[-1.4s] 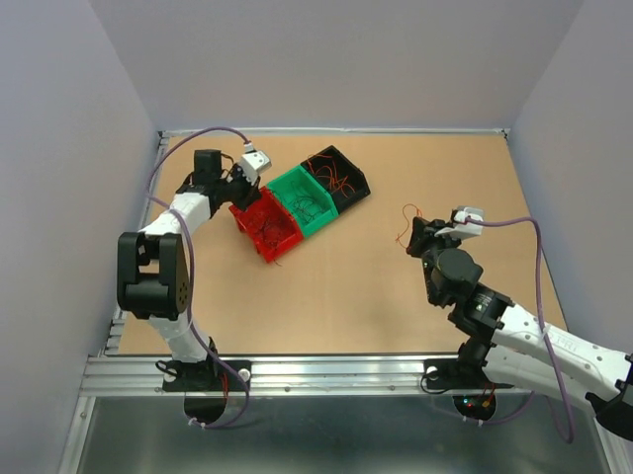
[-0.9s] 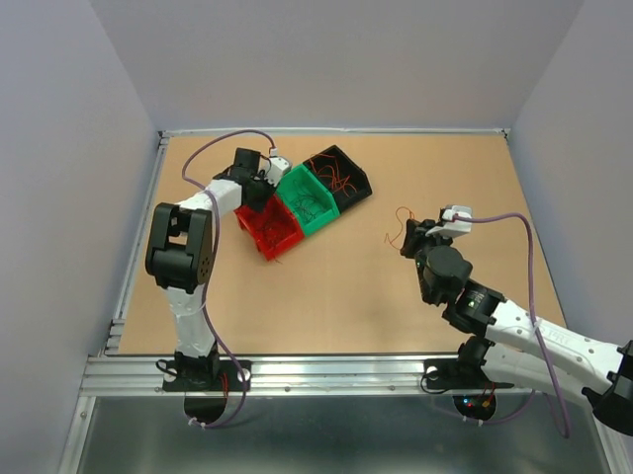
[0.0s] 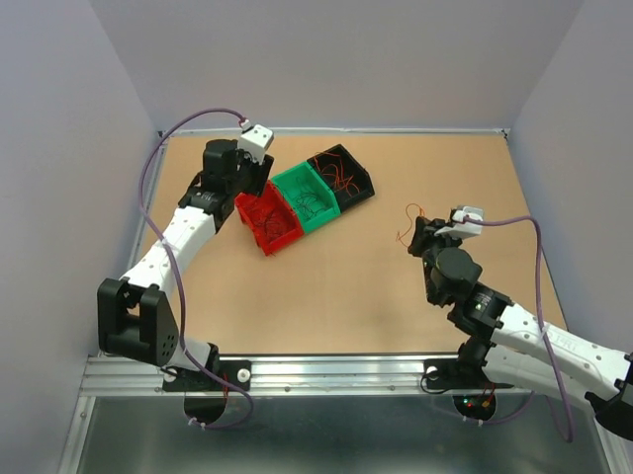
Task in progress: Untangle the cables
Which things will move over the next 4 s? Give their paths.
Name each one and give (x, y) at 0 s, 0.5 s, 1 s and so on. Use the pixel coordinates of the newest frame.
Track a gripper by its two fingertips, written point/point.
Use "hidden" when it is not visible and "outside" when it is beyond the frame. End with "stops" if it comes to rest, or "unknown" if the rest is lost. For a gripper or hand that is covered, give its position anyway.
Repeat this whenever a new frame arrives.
thin orange cable: (409, 224) (371, 158) (354, 162) (353, 174) (356, 177) (353, 174) stops
red bin: (269, 218) (269, 218) (274, 204) (275, 194) stops
green bin: (306, 198) (306, 198) (312, 190) (315, 184) stops
black bin: (340, 177) (340, 177) (351, 176) stops
robot's left gripper: (250, 167)/(268, 176) (247, 165)/(268, 172) (230, 164)/(252, 169) (234, 167)/(255, 173) (239, 173)/(262, 180) (250, 168)/(272, 174) (273, 188)/(273, 188) (268, 197)/(273, 200) (240, 175)/(270, 189)
robot's right gripper: (420, 215)/(420, 215) (379, 153)/(379, 153) (342, 145)/(342, 145) (346, 176)/(358, 176) (336, 161)/(356, 159) (346, 183)/(370, 181) (358, 204)/(381, 204) (366, 212)/(391, 212) (374, 222)/(403, 217)

